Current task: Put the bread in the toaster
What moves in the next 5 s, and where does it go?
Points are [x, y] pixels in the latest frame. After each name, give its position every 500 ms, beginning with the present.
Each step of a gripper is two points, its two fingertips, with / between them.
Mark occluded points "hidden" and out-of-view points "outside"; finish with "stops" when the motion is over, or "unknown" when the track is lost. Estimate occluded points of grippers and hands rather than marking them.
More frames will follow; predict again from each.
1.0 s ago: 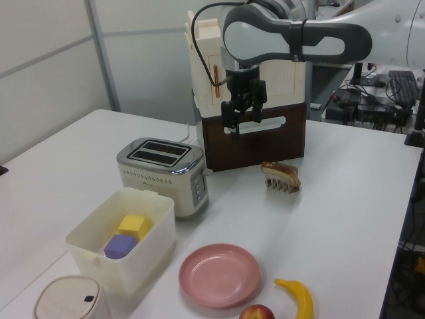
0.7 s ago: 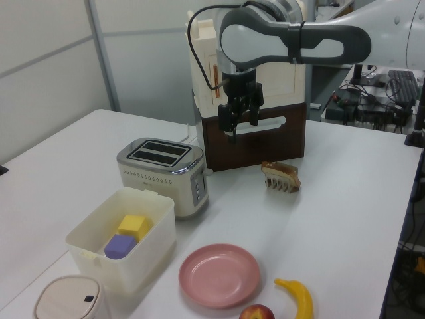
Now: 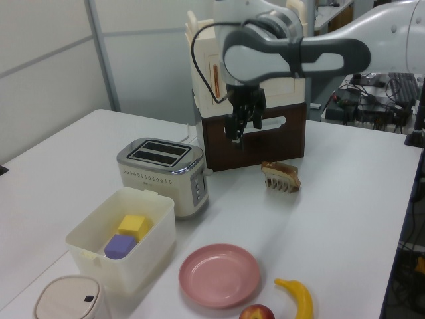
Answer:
slice of bread: [281, 175] [281, 175] [281, 175] [278, 176] [278, 176] [280, 174] [281, 173] [281, 169] [278, 158] [263, 137] [233, 124]
gripper: [257, 129]/[240, 148] [280, 150]/[266, 172] [296, 166]/[284, 188] [294, 179]/[288, 190] [295, 173]/[289, 185] [296, 173]/[289, 185] [294, 166]/[289, 176] [291, 167]/[290, 169] [287, 154]/[286, 156] [274, 133]/[274, 134] [245, 119]/[244, 120]

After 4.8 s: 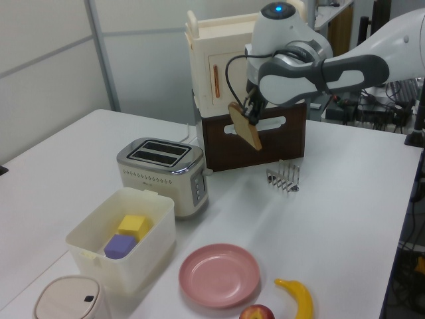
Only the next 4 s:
slice of bread: [245, 126] [214, 121] [181, 118] [154, 121] [145, 133] [148, 145] [151, 153] [152, 158] [152, 158]
gripper: [254, 123]/[254, 123] [226, 113]/[226, 114] [190, 115]/[189, 115] [160, 125]/[159, 125] [155, 131]/[155, 132] [161, 145]/[161, 146] [167, 146]/[165, 152] [173, 137]/[166, 150] [216, 141]/[204, 159]

